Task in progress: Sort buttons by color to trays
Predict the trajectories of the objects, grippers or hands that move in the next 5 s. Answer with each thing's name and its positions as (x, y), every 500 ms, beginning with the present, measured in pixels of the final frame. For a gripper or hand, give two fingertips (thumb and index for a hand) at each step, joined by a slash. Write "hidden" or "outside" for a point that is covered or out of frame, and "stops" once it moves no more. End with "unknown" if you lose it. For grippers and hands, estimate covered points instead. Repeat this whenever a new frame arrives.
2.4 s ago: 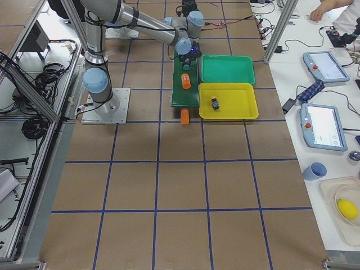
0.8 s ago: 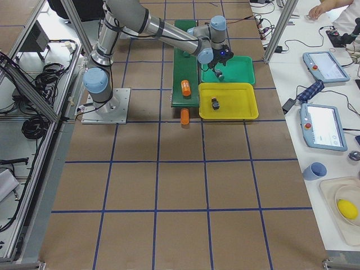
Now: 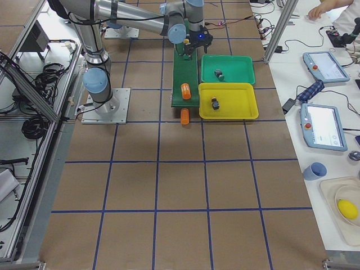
green push button: (186, 55) (186, 57) (186, 59) (186, 60) (186, 62) (186, 64) (186, 66) (186, 67) (193, 70) (208, 75) (216, 83)
orange cylinder with white print: (186, 91) (186, 94) (185, 96) (185, 98) (186, 104) (190, 116) (193, 126) (197, 131) stops
plain orange cylinder: (184, 116) (184, 116) (184, 116) (184, 116) (183, 116) (180, 116) (169, 116) (162, 116) stops
robot's right gripper: (202, 55)/(188, 60) (194, 59)/(180, 61) (194, 58)/(180, 58) (193, 59)/(179, 59) (192, 60)/(179, 60) (192, 62)/(179, 62) (192, 65)/(179, 65) (188, 68)/(180, 68) (192, 64)/(186, 65) (209, 72)/(204, 74) (219, 87)/(214, 90)

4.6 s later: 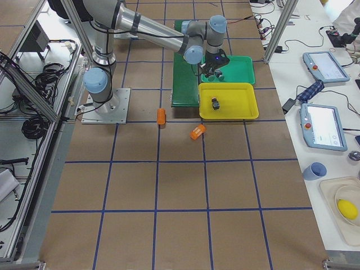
green push button: (210, 76) (217, 85) (218, 84) (215, 77) (213, 71) (213, 72) stops
yellow push button: hidden hidden hidden hidden (187, 62) (187, 64) (187, 66) (188, 68) (188, 70) (187, 72) (191, 74)
robot's right gripper: (212, 75)/(206, 77) (220, 87)/(215, 90) (220, 86)/(216, 89) (219, 72)/(215, 75) (217, 67)/(211, 71) (217, 58)/(206, 65) (206, 59)/(192, 60) (197, 65)/(183, 64) (193, 69)/(179, 68) (190, 72)/(177, 70) (188, 71)/(182, 72)

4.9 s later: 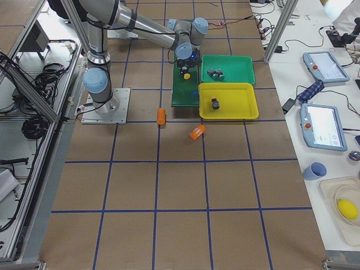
yellow push button: (187, 74) (200, 76) (214, 79) (219, 87) (221, 93) stops
person's hand: outside outside outside outside outside outside outside (330, 10)/(324, 8) (319, 19)/(313, 16) (313, 23)/(307, 20) (313, 22)/(308, 19)
robot's right gripper: (187, 72)/(181, 72) (193, 68)/(187, 69) (209, 75)/(204, 78) (222, 86)/(217, 89) (226, 74)/(215, 81) (203, 48)/(196, 58) (189, 41)/(187, 52) (187, 42)/(185, 53) (184, 40)/(183, 51) stops

